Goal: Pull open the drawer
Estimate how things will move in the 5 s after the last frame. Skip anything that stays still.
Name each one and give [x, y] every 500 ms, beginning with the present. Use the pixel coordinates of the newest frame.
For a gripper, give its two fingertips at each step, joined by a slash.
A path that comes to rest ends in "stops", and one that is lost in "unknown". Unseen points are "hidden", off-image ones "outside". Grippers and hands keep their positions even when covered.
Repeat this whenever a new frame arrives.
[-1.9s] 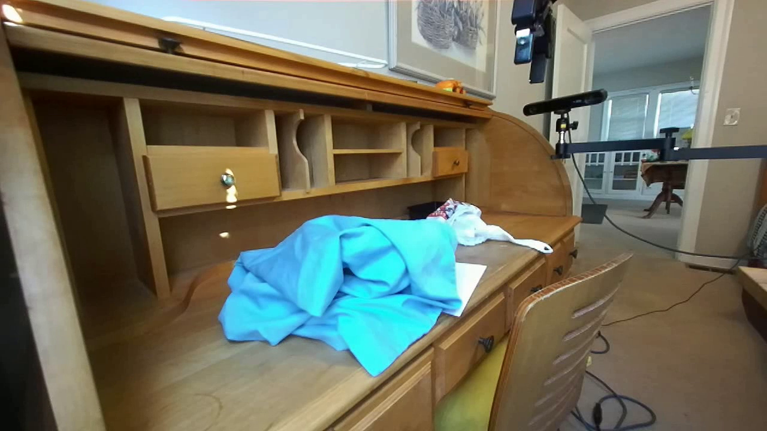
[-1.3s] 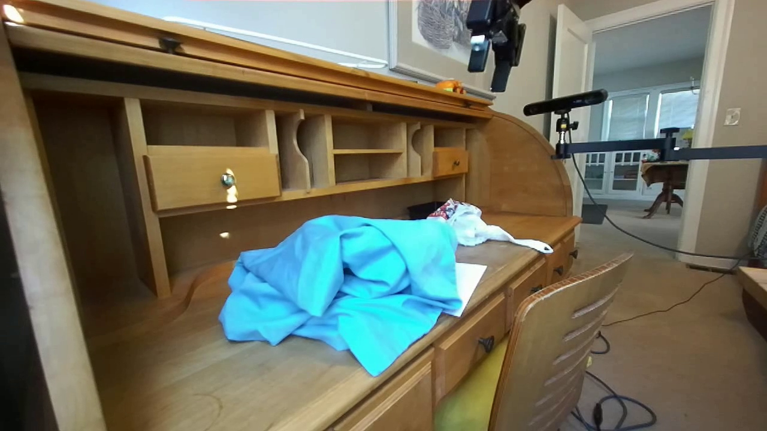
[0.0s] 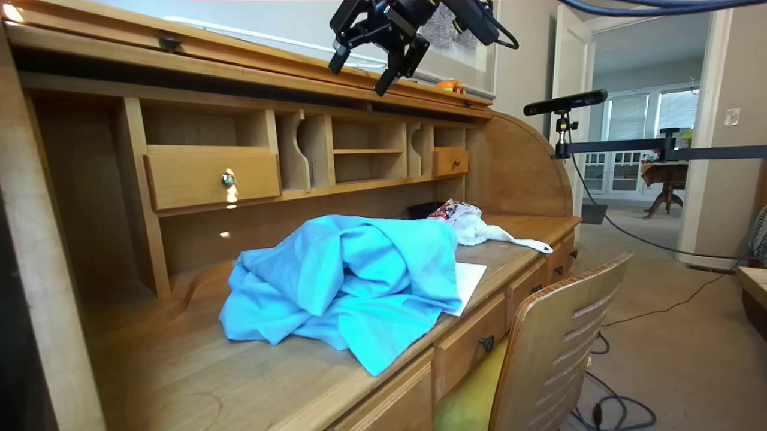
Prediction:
gripper: [375, 92]/[333, 72] [363, 107]/[310, 85] [352, 112]/[301, 95] [351, 113]/[301, 96] [337, 127]/[285, 113] [306, 139]/[254, 129] [286, 151]/[231, 147] [277, 157]/[222, 155] [270, 165]/[215, 164] [265, 163]/[211, 162] [249, 169]/[221, 169]

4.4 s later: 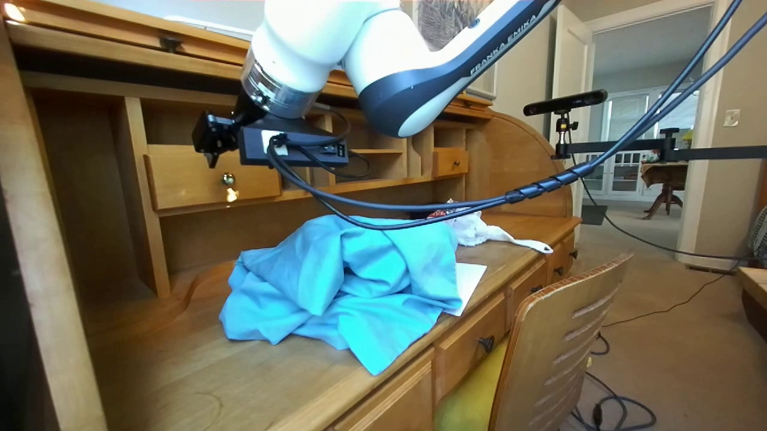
gripper: [266, 164]/[211, 163] [252, 167]/[218, 167] [246, 172]/[227, 172] [249, 174]/[227, 174] [250, 175]/[227, 175] [245, 175]/[227, 175] [244, 176]/[226, 175] [235, 178]/[234, 178] [234, 178]/[234, 178] [222, 179]/[221, 179] [236, 175]/[214, 175]

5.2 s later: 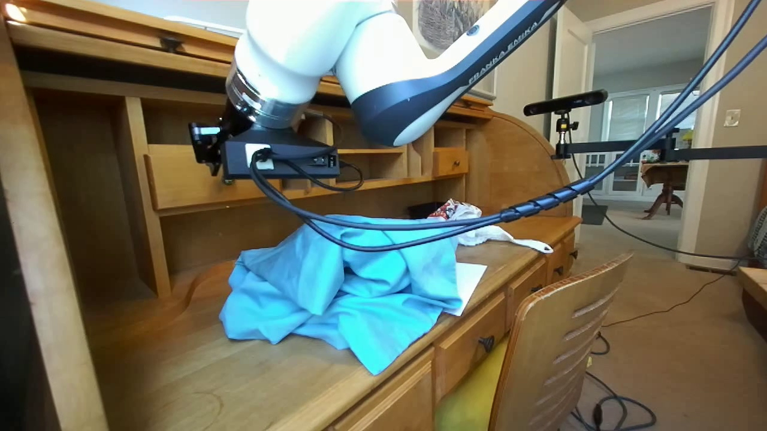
gripper: [247, 170]/[212, 170] [261, 166]/[205, 165] [262, 172]/[208, 171] [261, 175]/[207, 175] [248, 172]/[207, 171] [232, 170]/[220, 170] [234, 172]/[220, 172] [242, 179]/[219, 179] [235, 180]/[221, 180] stops

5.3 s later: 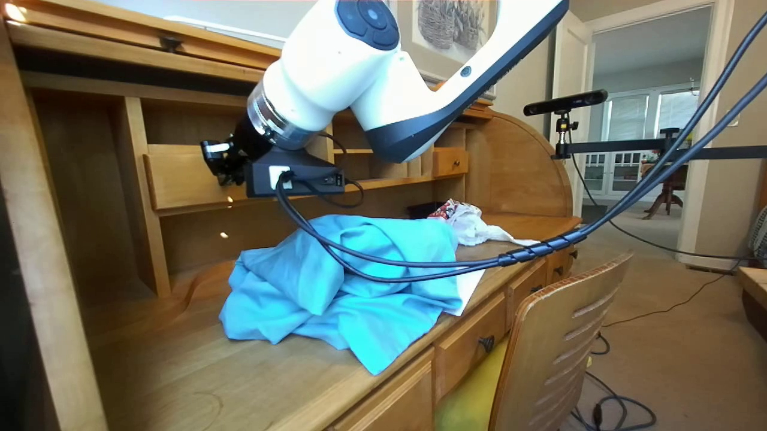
gripper: [233, 180]/[220, 180] [235, 180]/[221, 180] [222, 171]/[208, 171] [219, 171]/[203, 171] [255, 155]/[211, 155] [270, 155]/[211, 154] [271, 153]/[212, 152] [274, 161]/[217, 162] [268, 174]/[211, 177] [257, 173]/[199, 175] [245, 182]/[199, 183]

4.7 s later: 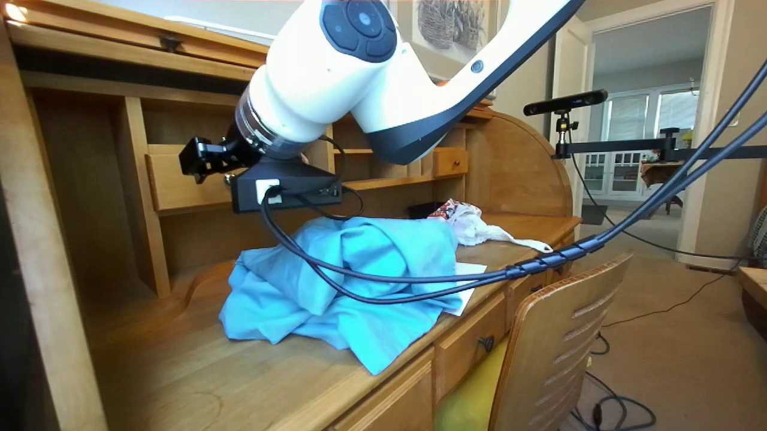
gripper: [255, 176]/[197, 177] [239, 184]/[202, 185] [233, 186]/[218, 186] stops

